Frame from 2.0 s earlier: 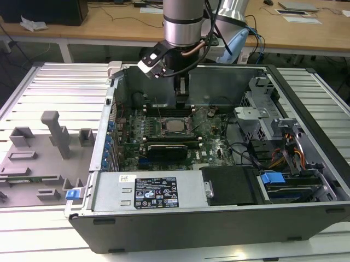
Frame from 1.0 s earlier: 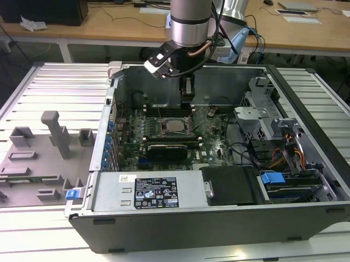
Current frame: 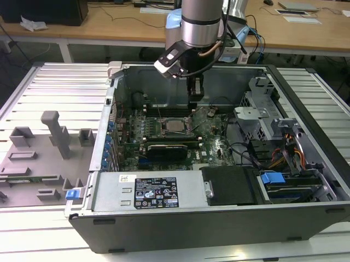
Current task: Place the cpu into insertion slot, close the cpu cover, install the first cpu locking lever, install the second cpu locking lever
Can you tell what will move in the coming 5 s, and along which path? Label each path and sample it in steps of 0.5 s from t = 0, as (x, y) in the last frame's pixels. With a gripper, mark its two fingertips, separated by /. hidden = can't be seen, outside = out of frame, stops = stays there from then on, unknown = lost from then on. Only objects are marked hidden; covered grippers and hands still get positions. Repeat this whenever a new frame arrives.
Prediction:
metal CPU socket cover: (198, 118) (198, 118) (198, 118) (198, 118) (198, 118) (198, 118) (197, 118) (196, 117) (192, 119) (187, 121) (183, 123)
gripper: (192, 109)/(192, 108) (194, 109)/(194, 108) (199, 109)/(199, 108) (205, 109)/(205, 109) (210, 110)/(210, 110) (210, 112)/(210, 112) (210, 115)/(210, 115) (206, 115)/(206, 115) (204, 115)/(204, 115) (200, 115)/(200, 115) (195, 114)/(195, 114)

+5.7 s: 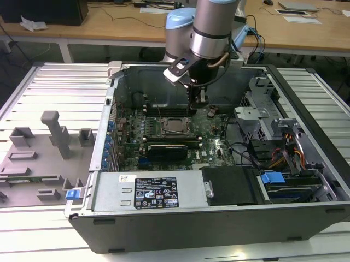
gripper: (191, 114)/(191, 114) (186, 115)/(186, 115) (181, 117)/(181, 117) (176, 120)/(176, 120) stops

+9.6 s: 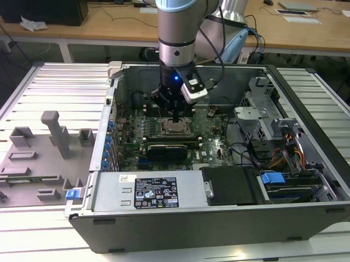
gripper: (176, 121)/(176, 121) (176, 120)/(176, 120) (176, 120)/(176, 120) (176, 120)/(176, 120) (176, 120)/(176, 120) (176, 119)/(176, 119) (170, 118)/(170, 118) (163, 118)/(162, 118) (157, 118)/(157, 118) (157, 115)/(157, 115) (158, 112)/(157, 112)

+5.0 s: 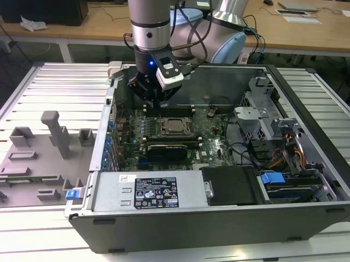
metal CPU locking lever: (158, 109) (158, 109) (158, 109) (158, 109) (158, 109) (158, 109) (158, 109) (161, 109) (166, 110) (170, 112) (172, 114)
gripper: (158, 112)/(157, 112) (157, 112)/(157, 112) (157, 111)/(157, 111) (155, 111)/(154, 111) (154, 109)/(154, 109) (153, 107)/(153, 107) (153, 105)/(153, 105) (154, 103)/(153, 103) (164, 104)/(163, 104) (174, 105)/(174, 105) (176, 105)/(176, 105)

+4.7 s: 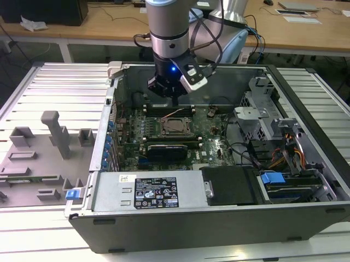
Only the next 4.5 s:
gripper: (175, 105)/(175, 105) (176, 105)/(176, 105) (176, 107)/(176, 107) (177, 109)/(177, 109) (177, 110)/(177, 110) (177, 109)/(177, 109) (177, 111)/(177, 111) stops

